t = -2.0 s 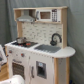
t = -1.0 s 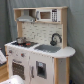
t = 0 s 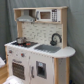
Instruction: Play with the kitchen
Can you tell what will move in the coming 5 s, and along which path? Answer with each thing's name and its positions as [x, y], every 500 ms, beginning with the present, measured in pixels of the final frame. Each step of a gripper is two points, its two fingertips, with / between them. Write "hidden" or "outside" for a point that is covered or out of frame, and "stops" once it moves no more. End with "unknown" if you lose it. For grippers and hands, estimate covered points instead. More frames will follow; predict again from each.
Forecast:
white robot gripper: [0, 54]/[6, 60] [0, 55]/[6, 60] [1, 56]/[7, 60] [2, 56]/[10, 59] [5, 56]/[12, 58] [9, 56]/[15, 57] [12, 56]/[19, 58] [14, 56]/[22, 58] [16, 56]/[24, 57] [18, 55]/[25, 56] [19, 54]/[26, 56]

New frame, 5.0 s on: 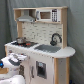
white robot gripper: [19, 54]/[26, 56] [20, 54]/[26, 56] [21, 54]/[25, 55] [21, 54]/[25, 56] [21, 53]/[25, 56] [21, 53]/[24, 56] [21, 53]/[24, 57] [22, 53]/[24, 57] [22, 53]/[24, 57] [22, 53]/[23, 57] [22, 52]/[23, 58]

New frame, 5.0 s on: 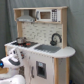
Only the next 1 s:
white robot gripper: [22, 52]/[23, 58] [20, 52]/[22, 60] [17, 52]/[21, 61]

